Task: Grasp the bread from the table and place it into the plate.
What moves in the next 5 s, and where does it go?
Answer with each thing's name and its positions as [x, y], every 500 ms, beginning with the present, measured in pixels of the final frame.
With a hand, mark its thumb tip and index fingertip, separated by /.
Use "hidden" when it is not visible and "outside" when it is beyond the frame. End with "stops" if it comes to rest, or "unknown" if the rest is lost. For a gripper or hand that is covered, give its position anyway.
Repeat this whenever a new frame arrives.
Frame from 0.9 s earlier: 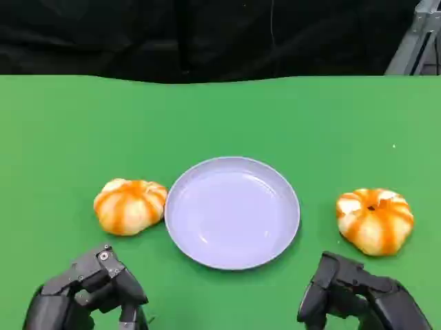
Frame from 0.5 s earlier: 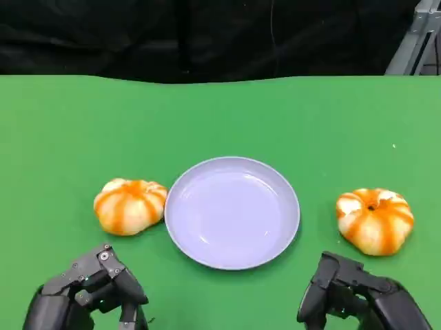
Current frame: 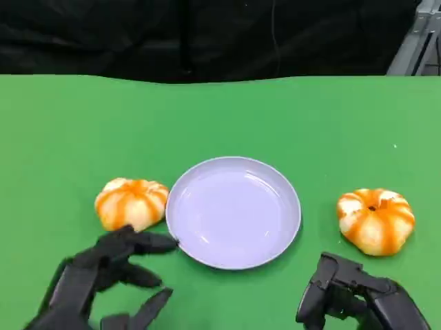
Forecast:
orange striped bread: [130, 206] [130, 206] [129, 206] [128, 197] [128, 181] [128, 165] [181, 164] [228, 176] [248, 202] [256, 212] [256, 212]
left robot hand: [172, 290]/[177, 243] [155, 252]/[157, 190] [140, 237]/[151, 181] [135, 226]/[151, 180] [137, 208]/[148, 165] [139, 189]/[145, 151] [188, 191]/[198, 149] [224, 203]/[242, 156] [224, 225]/[252, 172] [196, 260]/[229, 209] [150, 304]/[185, 261]
right robot hand: [314, 329]/[298, 320] [312, 329]/[295, 322] [312, 329]/[294, 326] [312, 329]/[294, 329] [311, 329]/[293, 329] [310, 329]/[291, 329] [310, 329]/[292, 329] [309, 329]/[292, 329] [308, 329]/[290, 329] stops

